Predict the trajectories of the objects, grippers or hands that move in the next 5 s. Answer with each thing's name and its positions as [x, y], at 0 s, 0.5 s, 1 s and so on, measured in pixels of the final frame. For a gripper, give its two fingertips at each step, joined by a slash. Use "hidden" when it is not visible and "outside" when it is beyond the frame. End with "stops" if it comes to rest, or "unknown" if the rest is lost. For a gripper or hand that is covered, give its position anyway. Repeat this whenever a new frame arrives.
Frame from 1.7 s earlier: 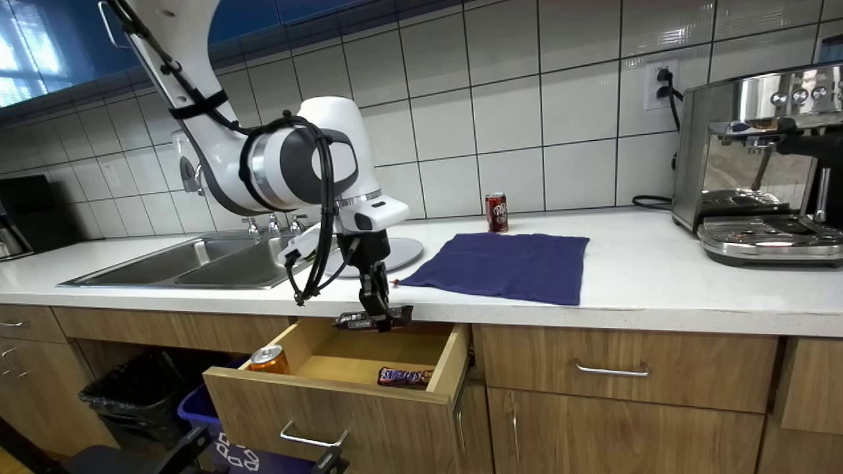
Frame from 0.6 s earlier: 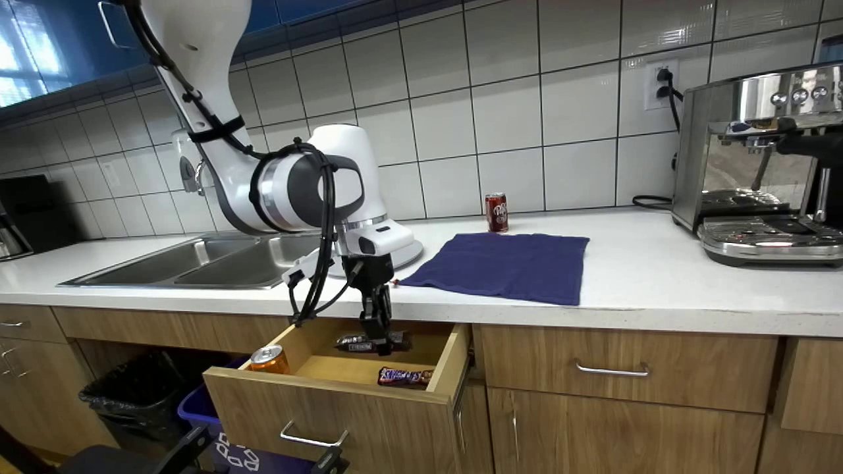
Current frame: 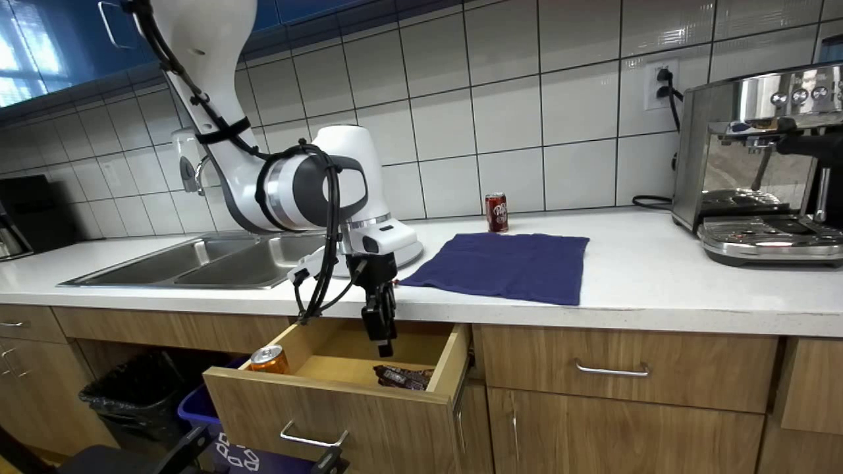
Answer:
gripper: [388, 355]/[390, 339] [375, 353]/[378, 328] [365, 352]/[365, 329] [359, 347]/[347, 330] [354, 349]/[330, 337] [346, 357]/[314, 347] [346, 368]/[310, 360] [354, 390]/[313, 385] [365, 394]/[321, 394] stops

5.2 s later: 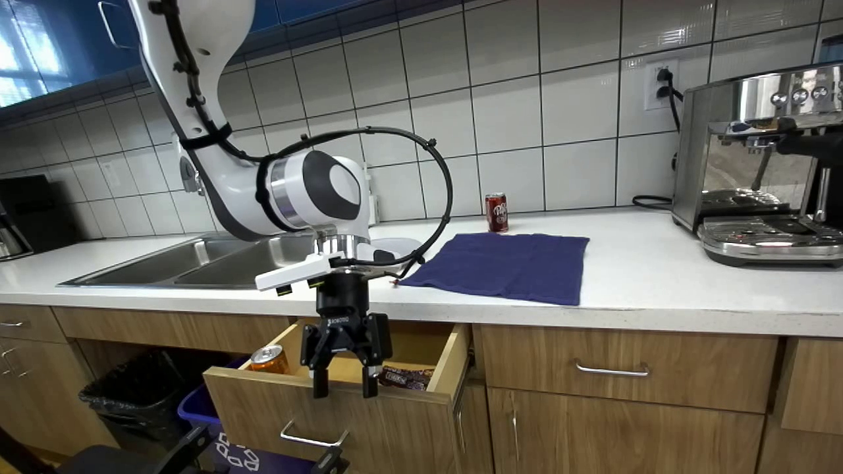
dark-wrapped candy bar: [402, 377] [404, 373] [406, 370] [409, 365] [411, 360] [413, 357] [415, 354] hidden hidden hidden hidden
wooden drawer with metal handle: [345, 394] [348, 390] [351, 387] [354, 382] [358, 376] [361, 372] [366, 365] [370, 358] [375, 352] [380, 346] [382, 344]
orange soda can: [271, 369] [275, 366] [279, 363] [284, 359] [289, 353] [293, 350] [298, 345] [303, 340] [308, 334] [314, 329] [315, 327]
Snickers bar: [406, 378] [408, 375] [410, 371] [413, 366] [415, 361] [417, 358] [419, 355] hidden hidden hidden hidden
gripper: [371, 397]/[322, 398] [375, 397]/[326, 399] [388, 390]/[340, 395] [393, 383]/[348, 387] [396, 379]/[351, 383] [400, 376]/[356, 379] [402, 376]/[360, 377] [405, 372]/[365, 371] [411, 363]/[372, 362] [416, 355]/[378, 354] [417, 352]/[380, 351]

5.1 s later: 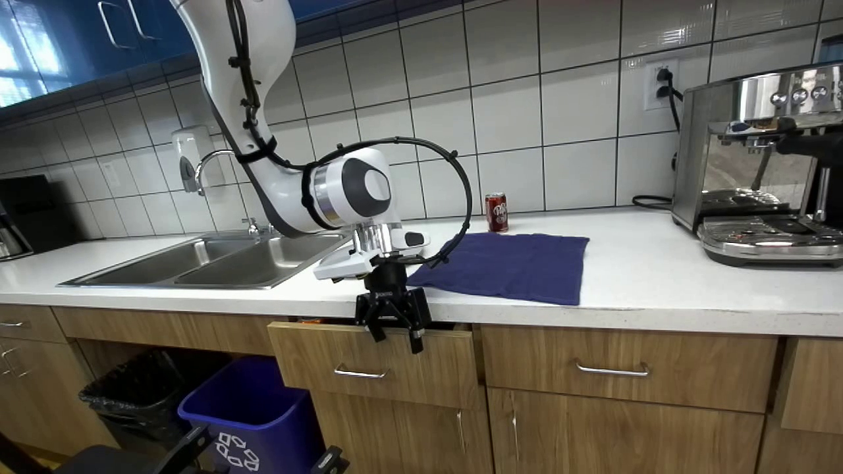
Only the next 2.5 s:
gripper: [417, 352]/[380, 351] [418, 352]/[381, 351] [419, 346]/[378, 347] [420, 332]/[376, 335] [418, 316]/[372, 321] [413, 296]/[367, 302]

